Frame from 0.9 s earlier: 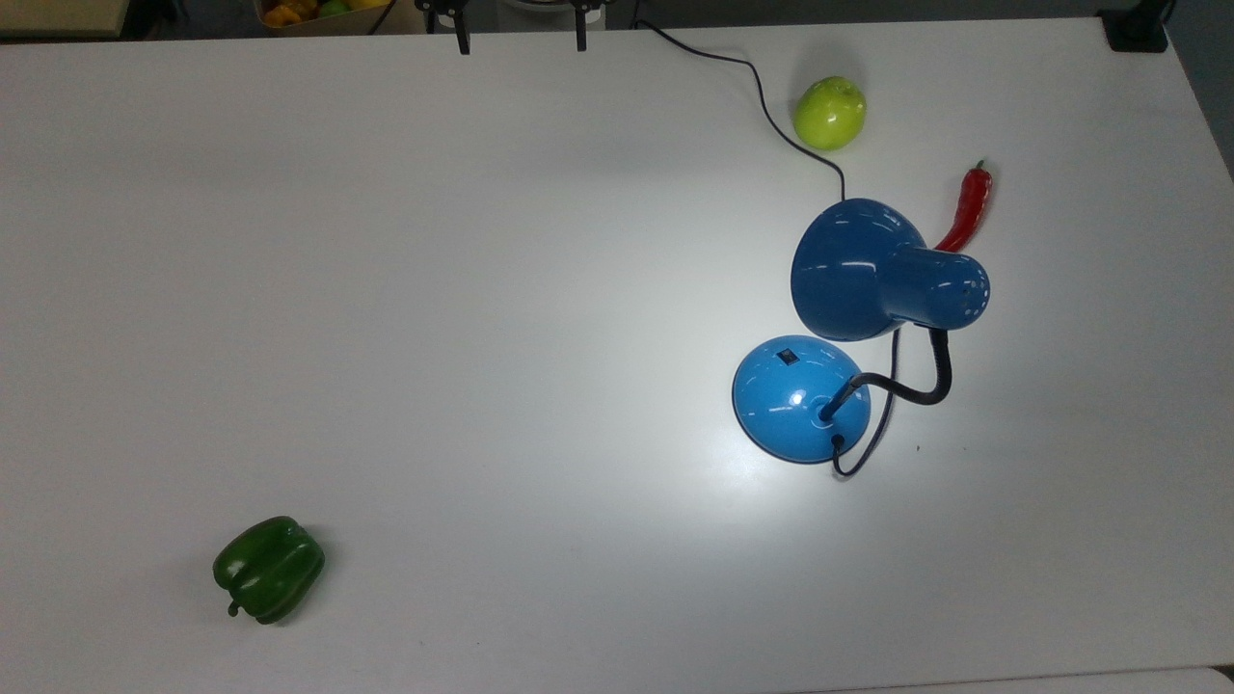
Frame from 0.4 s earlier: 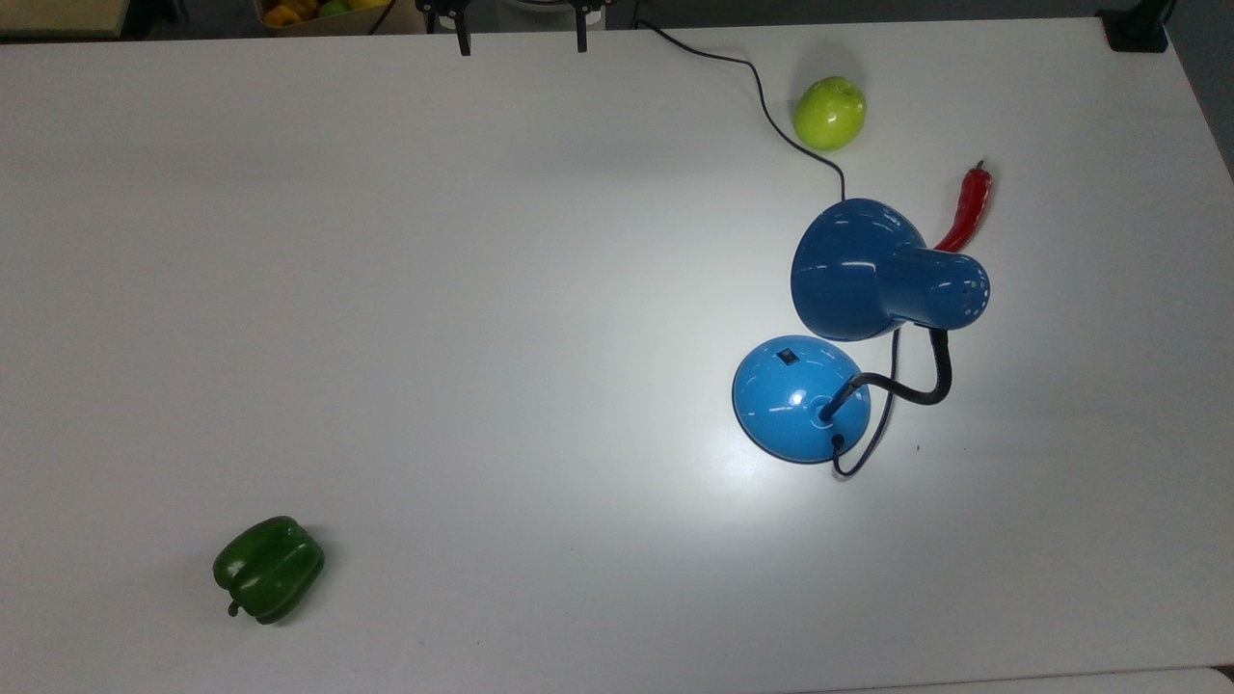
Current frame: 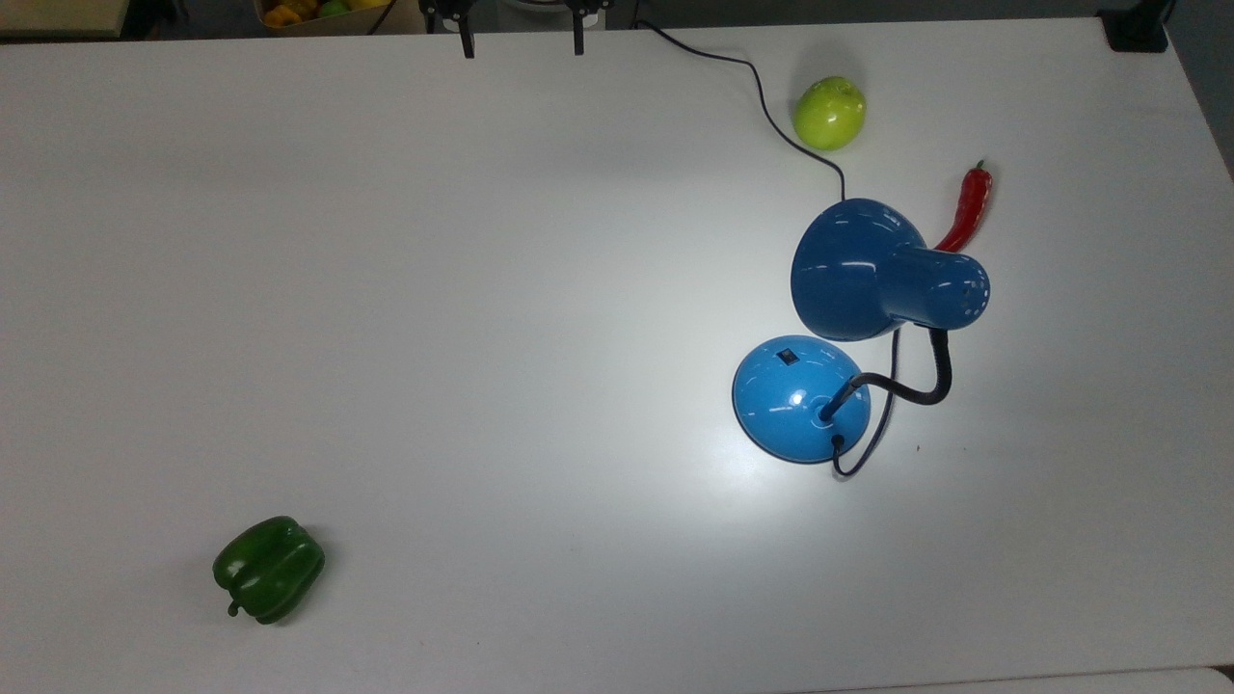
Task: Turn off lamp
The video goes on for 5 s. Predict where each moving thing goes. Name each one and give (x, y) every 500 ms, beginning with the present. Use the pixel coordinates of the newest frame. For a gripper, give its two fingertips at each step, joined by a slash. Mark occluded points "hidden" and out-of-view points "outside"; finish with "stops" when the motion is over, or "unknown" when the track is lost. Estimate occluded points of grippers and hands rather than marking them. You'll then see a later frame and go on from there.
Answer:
black robot gripper: (469, 56)/(578, 52) (496, 68)/(558, 67) (533, 81)/(542, 81) (585, 126)/(595, 126) (660, 208)/(668, 206) (691, 268)/(699, 268) (739, 305)/(747, 305) (762, 328)/(770, 327) (774, 345)/(781, 343) (776, 353)/(784, 351) (782, 354)/(789, 352)

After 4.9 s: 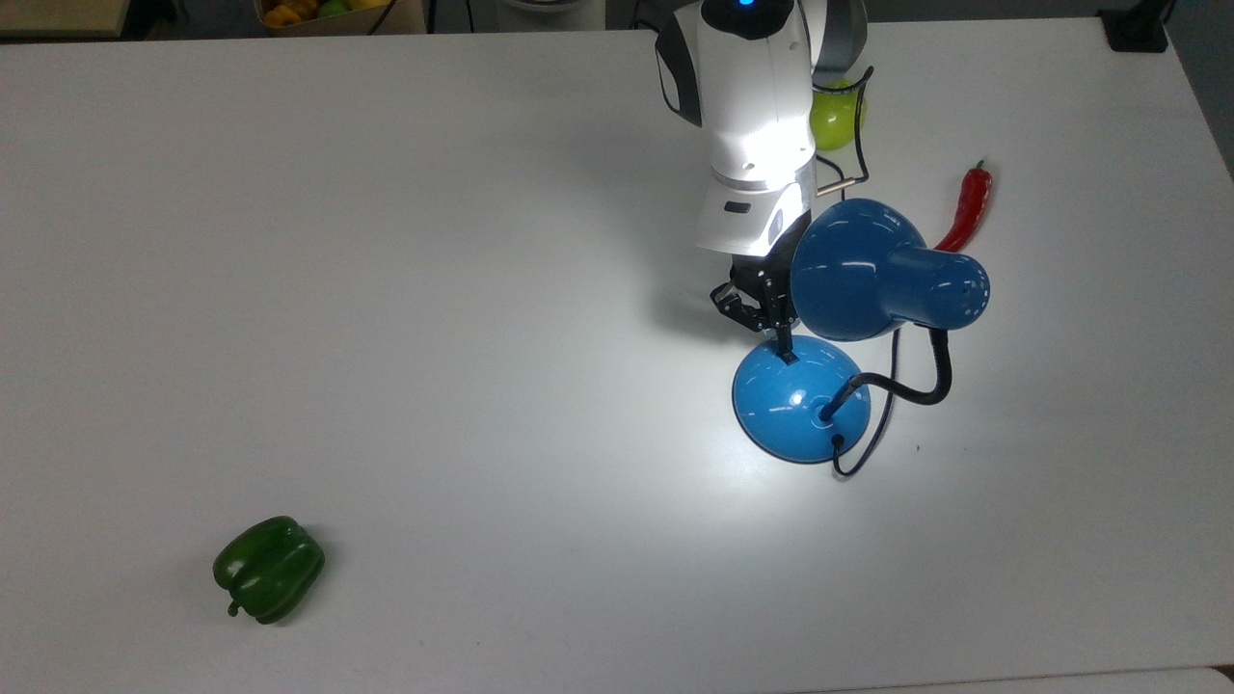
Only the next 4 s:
black robot gripper: (781, 355)/(789, 353) (784, 353)/(792, 351) (785, 353)/(792, 351) (783, 356)/(791, 355) (744, 292)/(767, 284) (685, 204)/(741, 188) (604, 85)/(706, 66) outside (443, 31)/(559, 27)

